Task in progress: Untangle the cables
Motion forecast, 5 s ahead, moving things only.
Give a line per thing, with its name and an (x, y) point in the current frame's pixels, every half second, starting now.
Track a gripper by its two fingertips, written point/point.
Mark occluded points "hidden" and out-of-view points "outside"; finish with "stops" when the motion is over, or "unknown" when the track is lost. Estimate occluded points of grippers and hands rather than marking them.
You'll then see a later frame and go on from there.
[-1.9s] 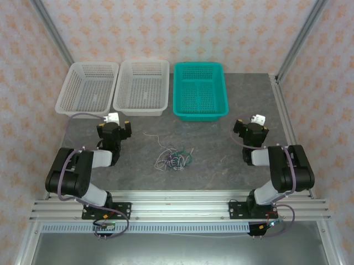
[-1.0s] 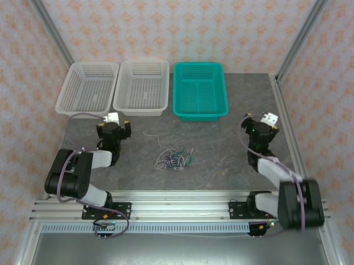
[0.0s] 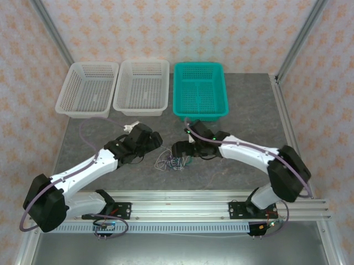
white cable: (165, 153) (168, 157) (171, 159) (171, 159) (174, 157) (179, 149) (174, 143) (175, 146) (170, 142) (163, 135) (160, 141)
white cable: (174, 160) (177, 164) (179, 167) (179, 167) (182, 166) (191, 161) (192, 154) (195, 157) (197, 156) (205, 151) (205, 141)
white cable: (176, 160) (179, 164) (181, 168) (182, 168) (184, 167) (193, 162) (193, 155) (197, 158) (199, 158) (206, 153) (207, 145)
purple cables: (174, 161) (178, 164) (180, 167) (180, 167) (183, 166) (192, 161) (192, 155) (193, 158) (194, 155) (202, 148) (201, 140)
green cables: (183, 158) (187, 164) (190, 169) (190, 169) (193, 168) (200, 165) (191, 157) (185, 158) (185, 155) (194, 146) (207, 149)
robot's left gripper: (143, 146)/(158, 139) (139, 147)/(153, 136) (154, 148)/(164, 141) (160, 142)/(167, 138) (161, 142)/(161, 142) (145, 122)/(145, 122) (127, 116)/(127, 116) (141, 117)/(141, 117) (139, 117)/(139, 117) (112, 121)/(112, 121) (105, 123)/(105, 123)
robot's right gripper: (175, 152)/(192, 151) (174, 155)/(180, 154) (179, 159)/(181, 159) (179, 159)/(182, 158) (180, 157)/(183, 157) (199, 151)/(200, 151) (209, 150)/(213, 151) (194, 144)/(206, 142) (183, 151)/(197, 150) (199, 144)/(208, 147) (213, 145)/(226, 152)

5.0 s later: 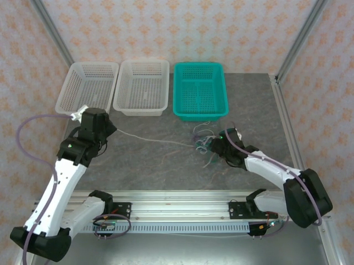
white cable: (160, 141) (159, 153) (161, 149) (162, 144) (163, 139) (156, 133) (149, 128) (147, 122) (162, 113) (177, 103) (185, 102)
white cable: (205, 141) (197, 144) (195, 140) (193, 137) (191, 134) (201, 138) (212, 142) (218, 146) (209, 150) (199, 154) (197, 155)
white cable: (207, 145) (199, 148) (198, 145) (197, 143) (196, 140) (206, 145) (217, 150) (223, 155) (213, 157) (203, 159) (201, 160)
purple cables: (201, 140) (195, 145) (194, 141) (192, 137) (191, 134) (203, 141) (216, 147) (223, 154) (212, 157) (200, 160) (197, 161)
green cables: (207, 149) (199, 155) (199, 152) (199, 149) (199, 146) (210, 152) (221, 159) (228, 163) (217, 157) (207, 151) (205, 150)
robot's left gripper: (104, 123)/(104, 123) (120, 131)/(120, 131) (112, 132)/(113, 132) (120, 133)/(136, 128) (159, 136)/(173, 147) (172, 131)/(182, 141) (167, 127)/(167, 128) (142, 116)/(142, 116) (161, 94)/(161, 95) (176, 90)/(177, 90) (182, 90)/(182, 90)
robot's right gripper: (214, 145)/(226, 152) (187, 143)/(203, 142) (189, 150)/(200, 148) (195, 150)/(196, 149) (190, 136)/(190, 136) (186, 138)/(187, 138) (203, 135)/(204, 135) (223, 151)/(227, 154) (209, 125)/(221, 128) (194, 126)/(208, 128) (184, 129)/(196, 122)

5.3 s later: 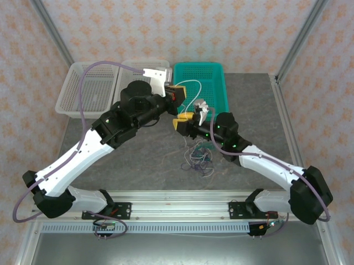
white cable: (189, 103) (179, 115) (192, 68) (199, 93) (194, 90) stops
white cable: (197, 155) (197, 155) (197, 155) (197, 155) (197, 155) (197, 155) (195, 155) (193, 154) (192, 154) (191, 151) (190, 143)
white cable: (201, 160) (201, 160) (201, 160) (201, 160) (201, 160) (201, 160) (198, 160) (196, 160) (195, 159) (195, 158) (197, 152)
green cables: (205, 150) (205, 150) (205, 150) (205, 150) (205, 150) (205, 150) (201, 150) (198, 150) (195, 150) (197, 150) (203, 148)
robot's left gripper: (184, 88)/(184, 88) (174, 91)/(188, 94) (162, 103)/(177, 108) (155, 106)/(172, 110) (162, 111)/(178, 115) (167, 123)/(182, 128) (169, 128)/(183, 133) (177, 148)/(185, 147) (184, 154)/(189, 152) (188, 155)/(188, 155) (173, 136)/(173, 136)
robot's right gripper: (174, 121)/(179, 116) (186, 89)/(186, 89) (206, 49)/(206, 49) (203, 87)/(206, 89) (211, 81)/(226, 88) (209, 132)/(225, 138) (196, 152)/(208, 157) (201, 152)/(201, 152) (200, 152)/(201, 152) (201, 151)/(201, 151) (218, 152)/(223, 155)

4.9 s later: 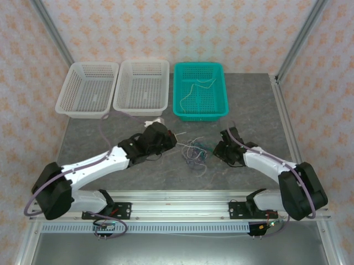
white cable: (189, 146) (191, 139) (184, 130) (174, 118) (173, 116) (174, 121) (172, 122) (173, 124) (175, 121) (182, 99) (188, 84)
white cable: (196, 156) (197, 149) (198, 149) (202, 148) (212, 150) (214, 151) stops
purple cables: (194, 157) (195, 152) (200, 150) (207, 147) (212, 150) stops
green cables: (204, 150) (203, 147) (206, 146) (211, 144) (220, 146) (224, 146) stops
robot's left gripper: (175, 139)/(175, 139) (179, 133)/(179, 133) (181, 125)/(181, 125) (147, 97)/(147, 97) (161, 101)/(161, 101) (167, 103)/(167, 103) (167, 102)/(167, 102) (169, 101)/(169, 101) (166, 101)/(173, 100) (161, 107)/(175, 110) (135, 119)/(155, 127)
robot's right gripper: (216, 152)/(220, 154) (202, 138)/(217, 140) (187, 143)/(200, 139) (200, 147)/(212, 146) (191, 137)/(204, 128) (176, 123)/(184, 116) (179, 116)/(183, 113) (182, 123)/(196, 108) (183, 108)/(183, 108) (198, 67)/(198, 67) (201, 61)/(201, 61)

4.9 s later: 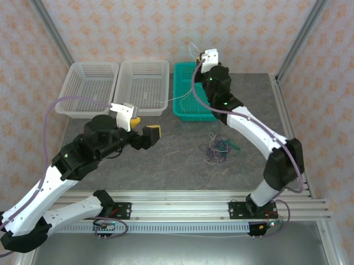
white cable: (187, 82) (193, 90) (198, 97) (201, 101) stops
white cable: (215, 149) (215, 149) (215, 149) (215, 149) (214, 148) (210, 144) (197, 142) (192, 144) (187, 146) (184, 142) (176, 136)
purple cables: (215, 149) (215, 149) (215, 149) (215, 149) (214, 149) (211, 147) (204, 142) (201, 142) (197, 143) (195, 141) (207, 138)
green cables: (227, 146) (227, 146) (227, 146) (227, 146) (226, 146) (220, 142) (211, 131) (207, 130) (204, 129) (201, 127) (213, 125)
robot's left gripper: (140, 119)/(159, 126) (122, 120)/(144, 124) (120, 119)/(143, 122) (134, 118)/(155, 122) (144, 122)/(164, 127) (147, 124)/(167, 129) (157, 130)/(174, 128) (174, 138)/(186, 132) (162, 137)/(174, 140) (172, 132)/(176, 134) (152, 124)/(152, 124)
robot's right gripper: (201, 57)/(201, 57) (209, 84)/(209, 84) (201, 77)/(221, 78) (220, 104)/(237, 109) (213, 146)/(231, 153) (218, 151)/(219, 151) (203, 143)/(203, 143) (199, 143)/(199, 143) (197, 140)/(198, 140) (193, 137)/(194, 137) (205, 132)/(206, 132)

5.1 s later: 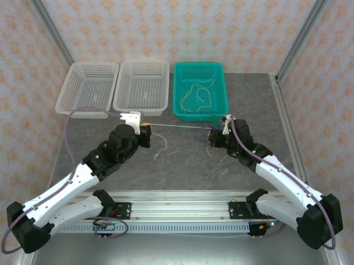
white cable: (174, 135) (170, 136) (166, 136) (162, 136) (164, 136) (166, 127) (189, 96) (206, 89) (205, 98) (204, 101) (203, 101)
purple cables: (210, 137) (218, 139) (225, 142) (232, 145) hidden hidden (234, 145) stops
green cables: (216, 125) hidden hidden hidden hidden hidden (246, 150) stops
robot's left gripper: (147, 123)/(148, 124) (125, 114)/(125, 114) (139, 113)/(139, 113) (152, 115)/(152, 115) (154, 115)/(154, 115) (148, 113)/(157, 114) (136, 113)/(152, 116) (124, 119)/(144, 123) (121, 121)/(142, 125) (124, 121)/(144, 124) (125, 120)/(146, 125)
robot's right gripper: (211, 133)/(212, 133) (235, 146)/(243, 152) (226, 122)/(239, 132) (175, 123)/(185, 117) (157, 121)/(161, 117) (161, 112)/(161, 111) (193, 74)/(193, 74) (215, 59)/(216, 59) (200, 83)/(209, 85) (219, 80)/(236, 89) (236, 120)/(253, 132)

